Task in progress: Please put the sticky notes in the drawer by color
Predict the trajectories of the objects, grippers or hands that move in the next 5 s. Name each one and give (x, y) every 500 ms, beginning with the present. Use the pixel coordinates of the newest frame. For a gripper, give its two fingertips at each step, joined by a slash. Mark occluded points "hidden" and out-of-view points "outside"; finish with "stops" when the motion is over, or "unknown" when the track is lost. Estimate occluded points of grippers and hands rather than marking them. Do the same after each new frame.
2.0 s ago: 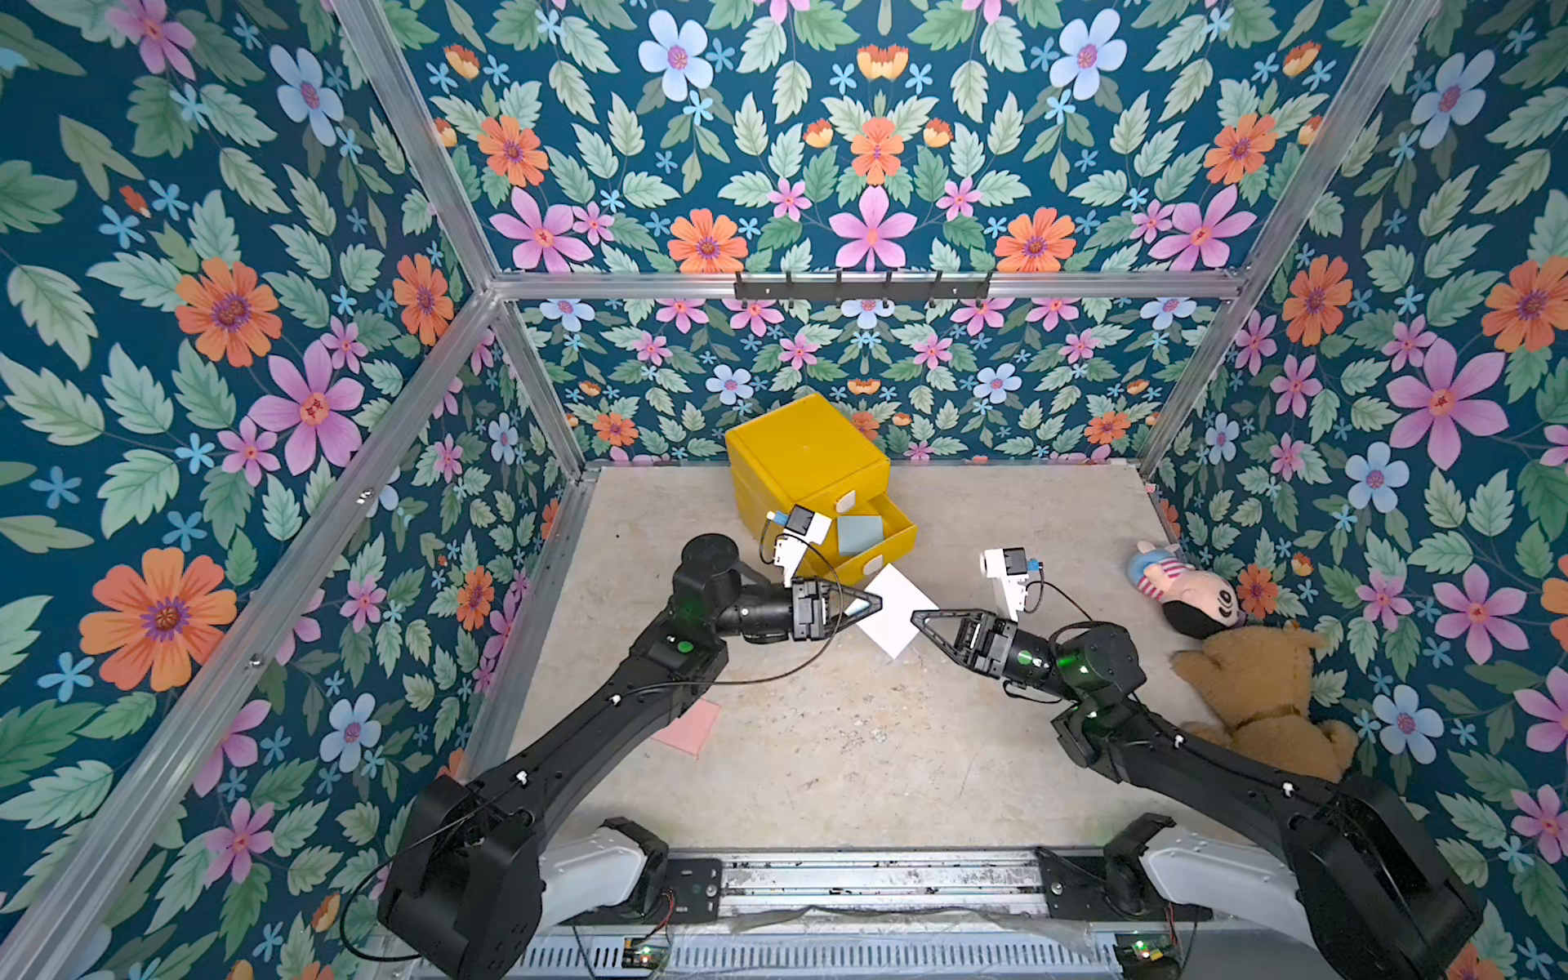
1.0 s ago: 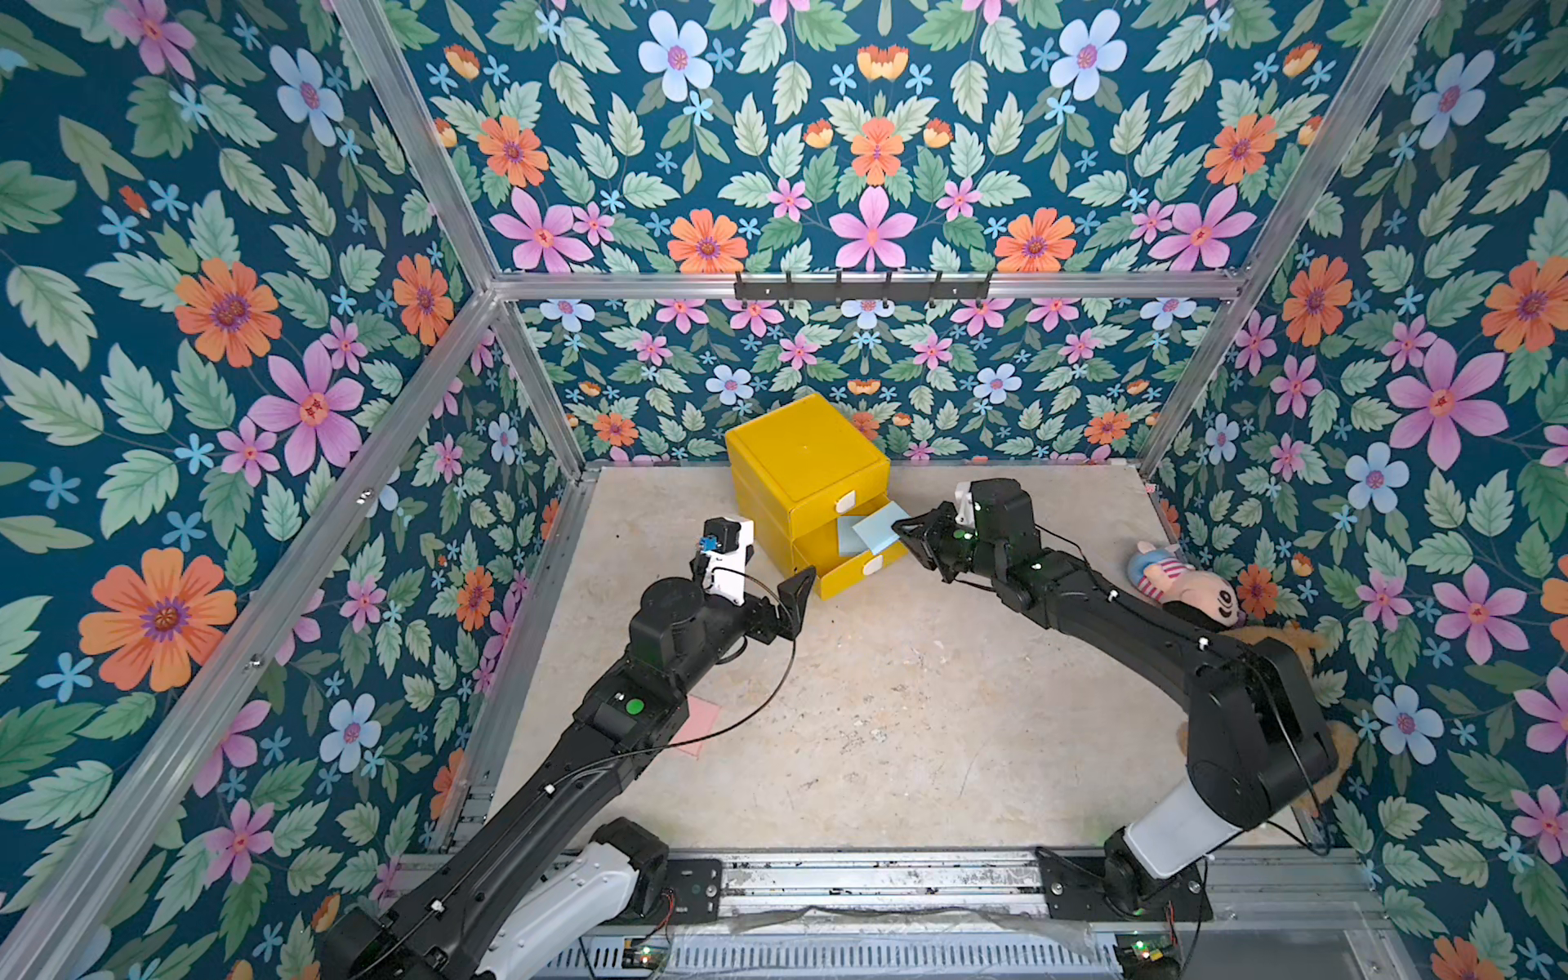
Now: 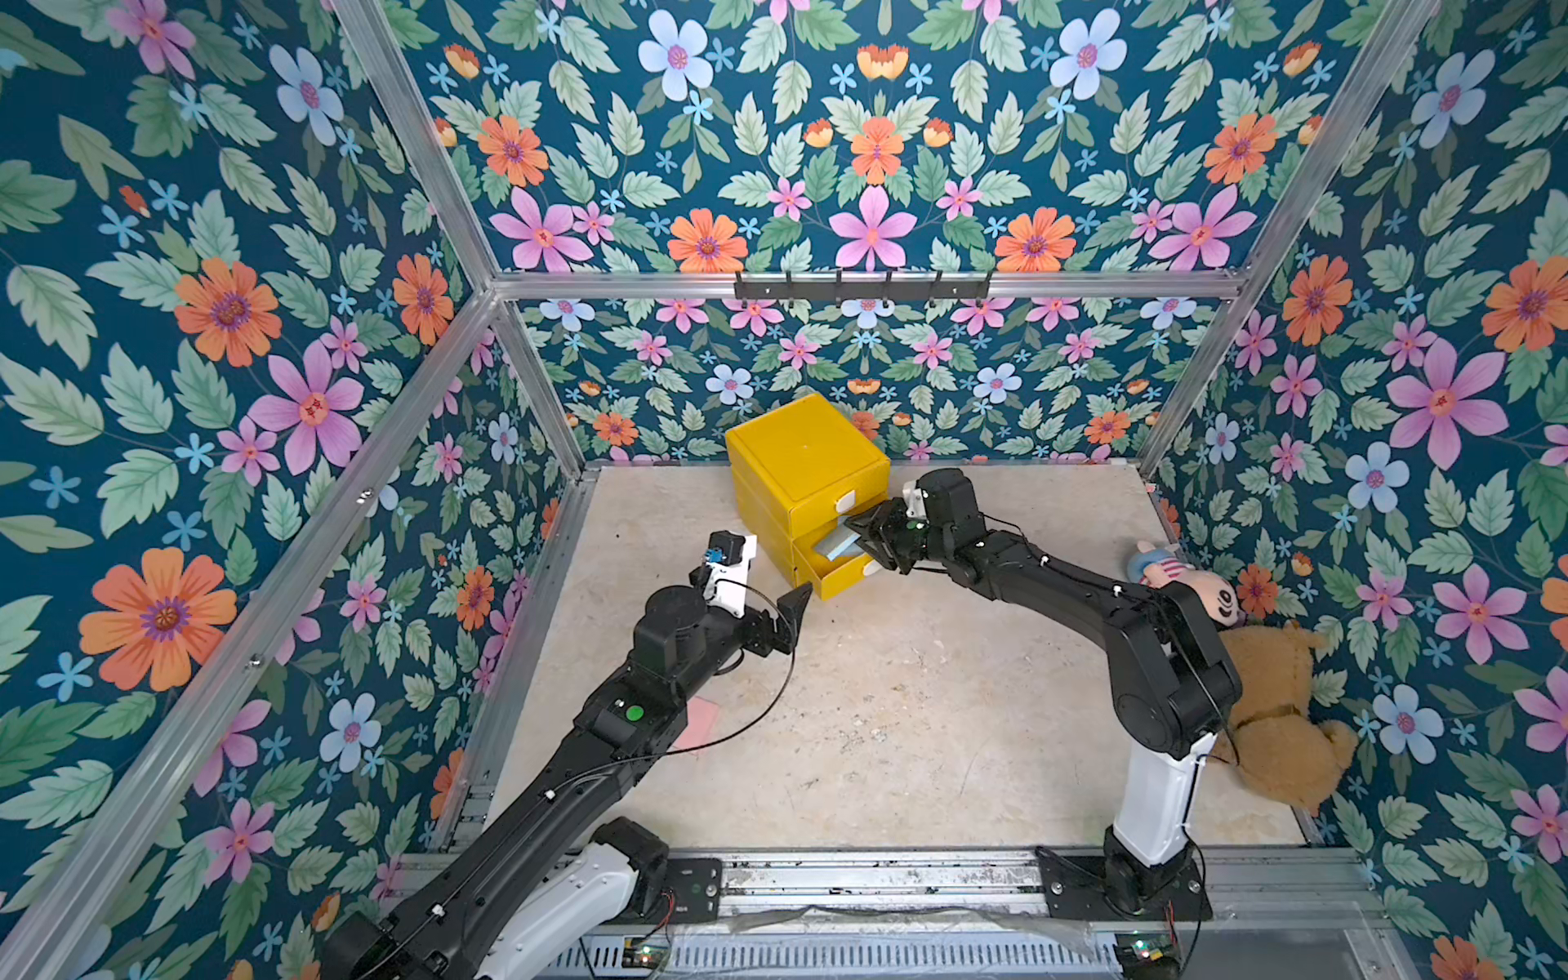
yellow drawer with white handle: (858, 544) (858, 544) (858, 544) (843, 534) (835, 527) stops
yellow drawer with white handle: (826, 546) (826, 546) (826, 546) (826, 546) (826, 546) (826, 546) (826, 546) (826, 546) (829, 550) (839, 561) (848, 571)
left gripper: (811, 586)/(794, 649) (816, 563)/(804, 617) (791, 485)/(791, 519) (779, 497)/(781, 529) (778, 483)/(781, 517) (777, 468)/(781, 505) stops
right gripper: (848, 522)/(858, 539) (892, 529)/(911, 559) (875, 583)/(892, 608) (858, 551)/(875, 581) (852, 549)/(868, 580) (846, 547)/(861, 578) (842, 556)/(858, 586) (834, 555)/(849, 575) (840, 560)/(847, 569) (853, 575)/(859, 584) (865, 590)/(870, 598)

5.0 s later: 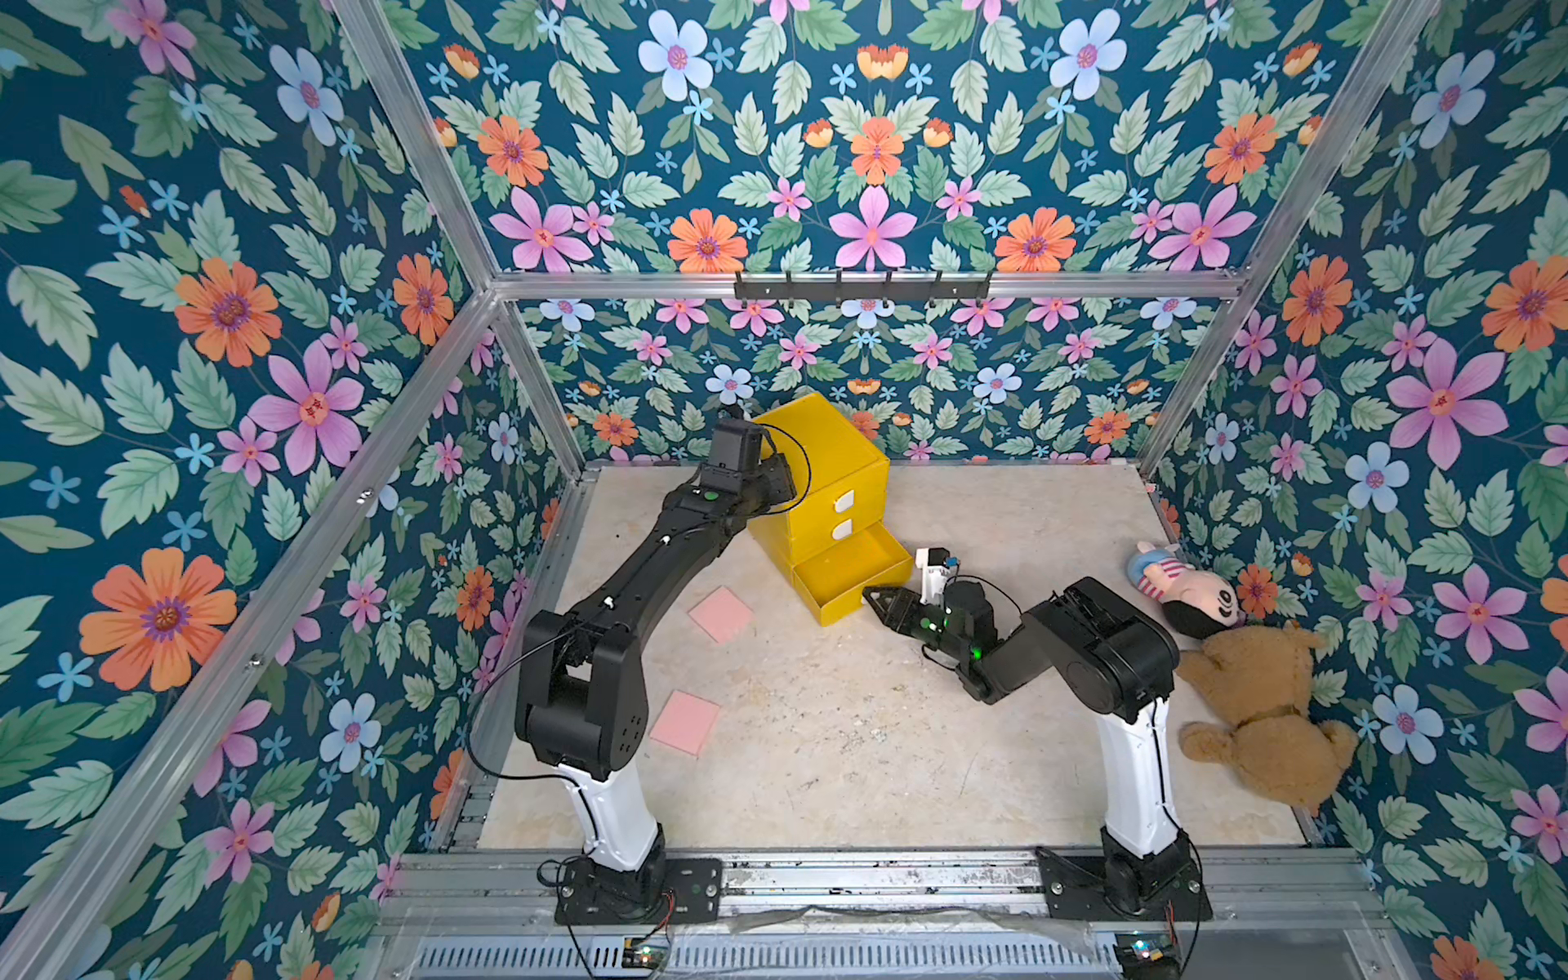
pink sticky note pad: (723, 615) (723, 615) (723, 615) (723, 615) (717, 614) (703, 609) (690, 601) (685, 595) (687, 591) (692, 592) (704, 598)
left gripper: (784, 461)/(789, 497) (781, 463)/(787, 500) (733, 543)/(755, 565) (698, 608)/(733, 619) (705, 614)/(734, 634) (691, 608)/(717, 628) (680, 600)/(704, 620) (676, 600)/(696, 618) (677, 607)/(692, 621) (680, 614)/(691, 624) (690, 622)/(698, 630)
right gripper: (865, 590)/(870, 598) (875, 598)/(882, 610) (899, 603)/(913, 635) (919, 610)/(938, 657) (925, 618)/(942, 665) (929, 620)/(946, 669) (932, 622)/(948, 671) (935, 619)/(950, 668) (938, 619)/(954, 670) (942, 618)/(957, 670) (904, 605)/(929, 649)

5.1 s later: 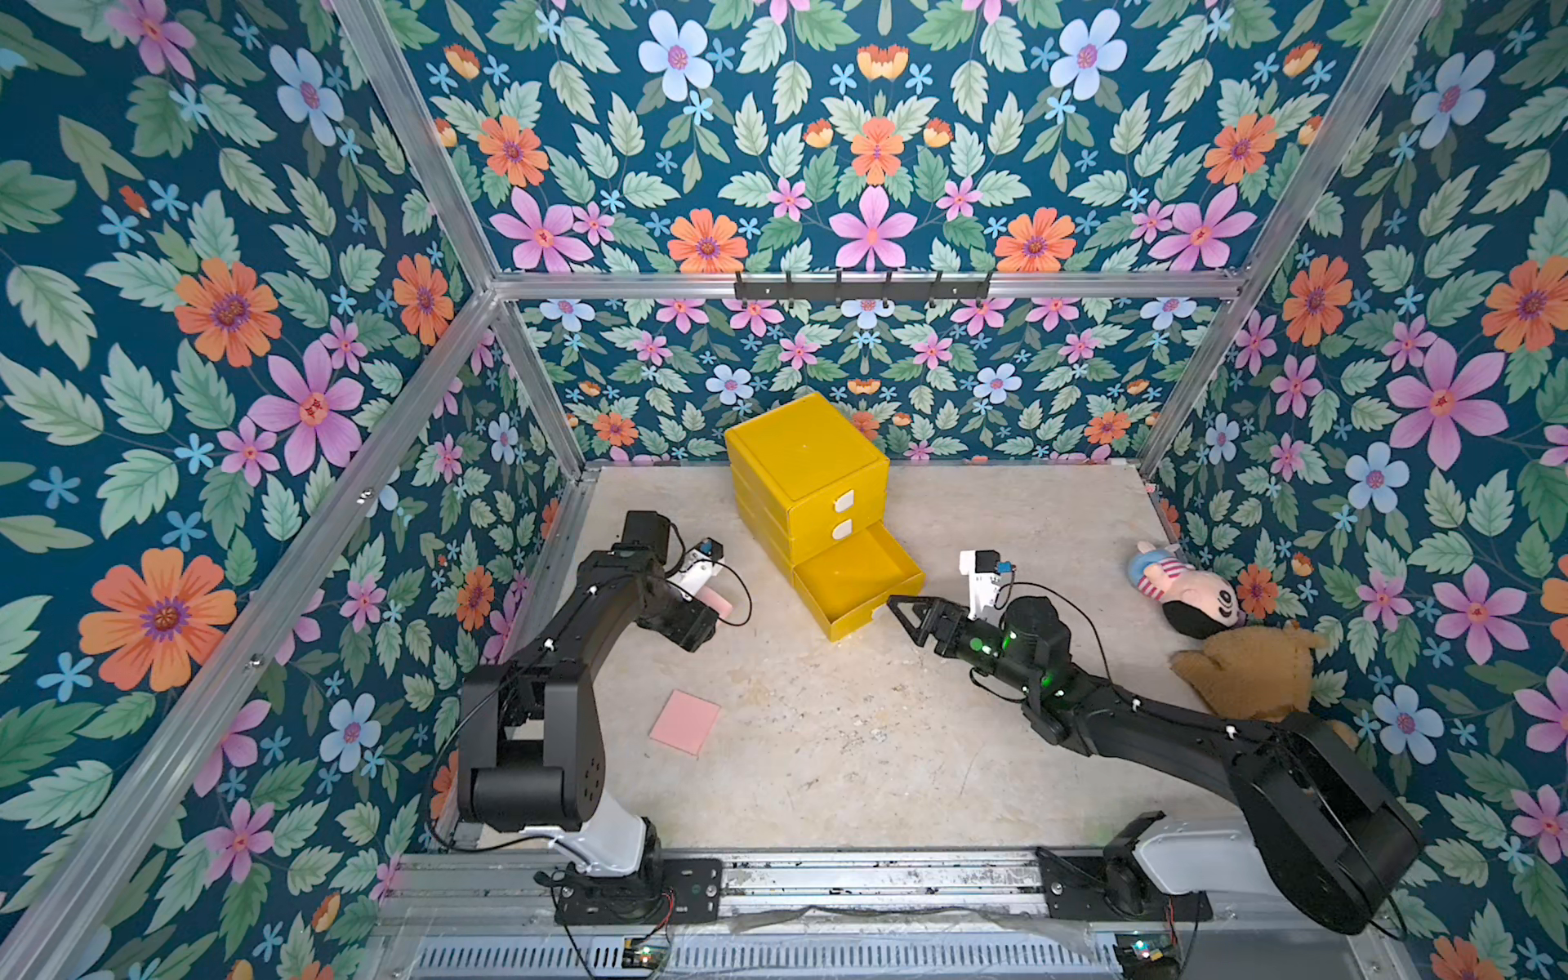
pink sticky note pad: (708, 600) (771, 628) (801, 632) (820, 617) (847, 586) (857, 570) (845, 587) stops
left gripper: (693, 625)/(701, 632) (758, 651)/(763, 658) (785, 650)/(791, 658) (789, 628)/(804, 650) (775, 626)/(806, 646) (750, 643)/(788, 644) (731, 633)/(767, 631) (689, 680)/(725, 686) (665, 718)/(698, 735) (657, 735)/(683, 762) (663, 743)/(684, 761)
right gripper: (889, 600)/(919, 642) (831, 609)/(867, 646) (817, 623)/(839, 645) (833, 610)/(841, 618) (861, 576)/(866, 583) (868, 550)/(876, 562) (856, 540)/(873, 563) (877, 543)/(895, 577) (896, 556)/(913, 592) (904, 568)/(921, 605) (907, 568)/(921, 605)

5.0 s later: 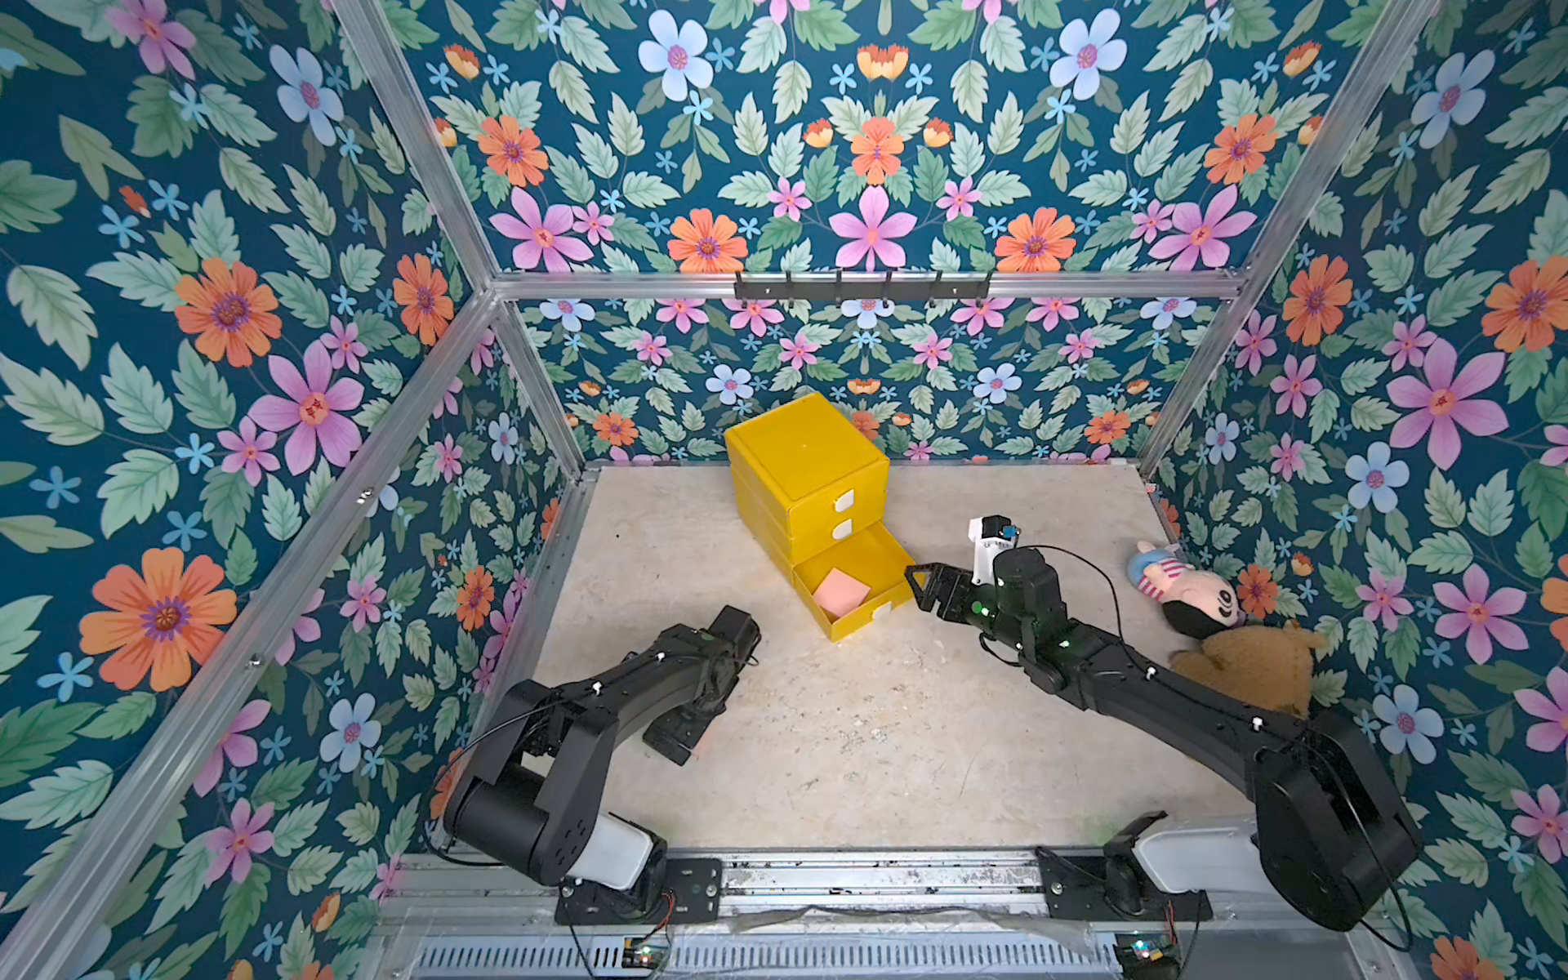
pink sticky note pad: hidden hidden hidden (774, 644) (787, 649) (802, 636) (858, 584) (897, 550) (874, 553) stops
left gripper: (662, 742)/(683, 762) (676, 745)/(686, 755) (689, 723)/(696, 730) (760, 657)/(764, 661) (776, 653)/(782, 659) (775, 638)/(788, 649) (790, 591)/(816, 607) (827, 584)/(853, 605) (826, 608)/(855, 627) (822, 608)/(851, 625) (812, 608)/(842, 620)
right gripper: (906, 568)/(921, 605) (909, 568)/(924, 608) (877, 603)/(899, 639) (808, 635)/(848, 674) (797, 642)/(828, 670) (807, 634)/(816, 645) (853, 593)/(858, 601) (891, 557)/(896, 564) (869, 550)/(875, 558) (868, 540)/(874, 552) (875, 530)/(878, 549)

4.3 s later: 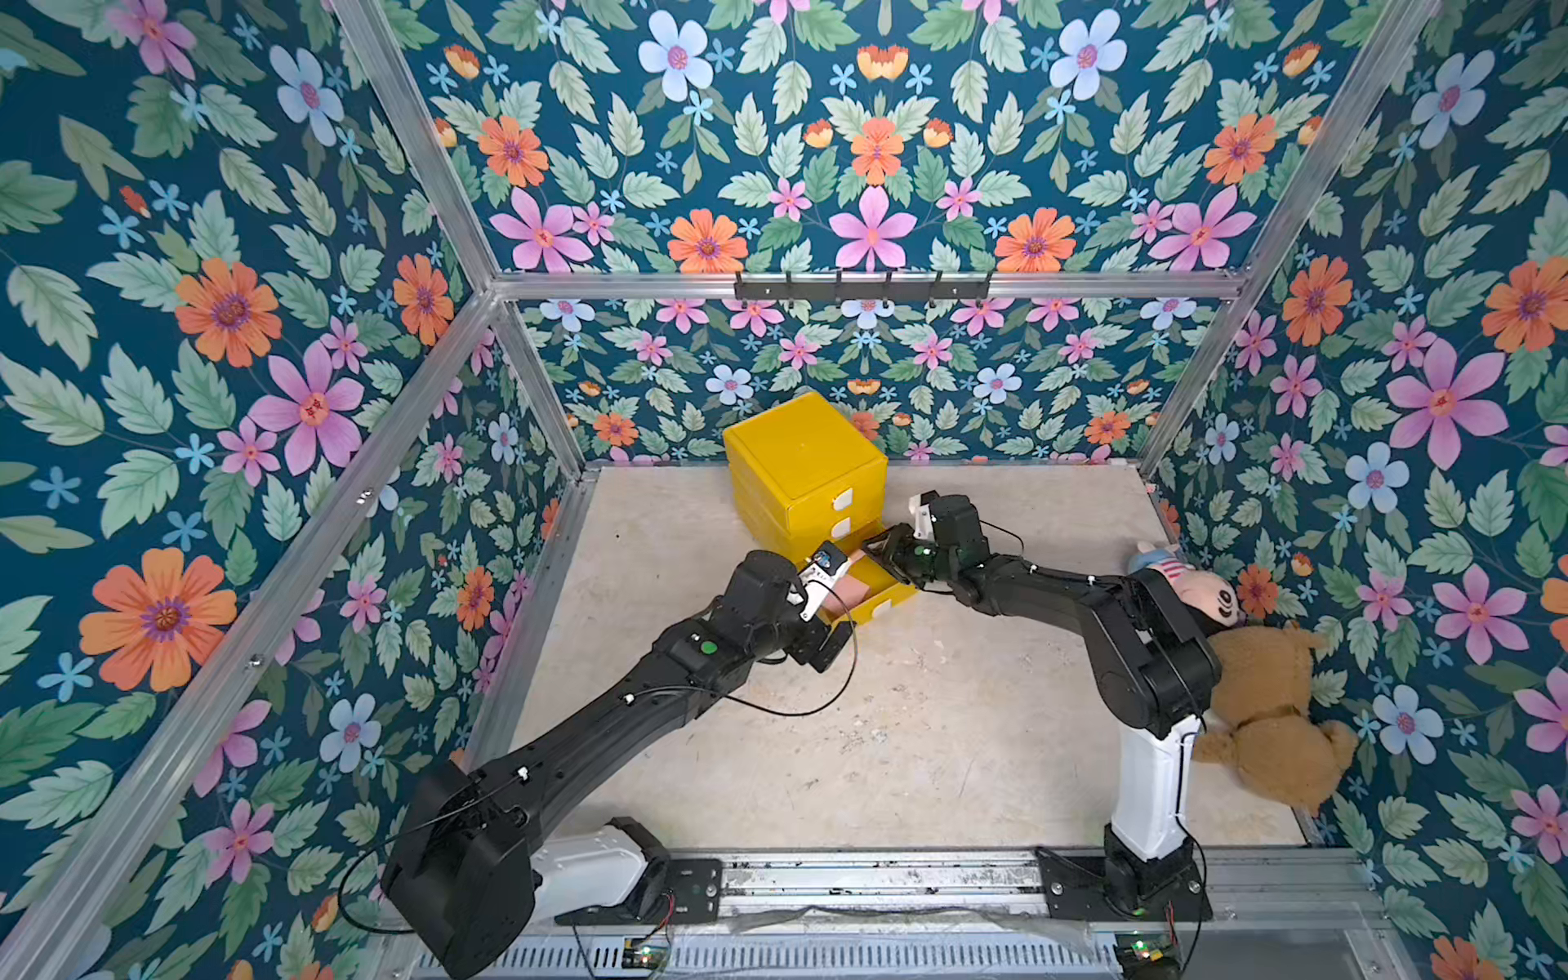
pink sticky note pad: (840, 593) (840, 593) (840, 593) (840, 593) (840, 593) (840, 593) (826, 575) (818, 566) hidden hidden hidden
yellow drawer with white handle: (858, 581) (858, 581) (858, 581) (858, 581) (858, 581) (858, 581) (845, 566) (830, 551) (821, 541) stops
left gripper: (826, 608)/(855, 627) (816, 608)/(845, 622) (806, 608)/(836, 617) (793, 596)/(821, 604) (765, 538)/(784, 562) (747, 470)/(760, 497) (754, 480)/(763, 504) (755, 490)/(762, 513) (750, 503)/(761, 528) (681, 570)/(734, 578) (634, 610)/(709, 610)
right gripper: (865, 544)/(872, 554) (872, 534)/(877, 550) (879, 525)/(881, 547) (887, 529)/(889, 556) (900, 590)/(910, 615) (887, 627)/(904, 657) (866, 598)/(880, 629) (845, 572)/(858, 604) (842, 566)/(854, 598) (925, 572)/(929, 617) (1050, 586)/(1034, 632)

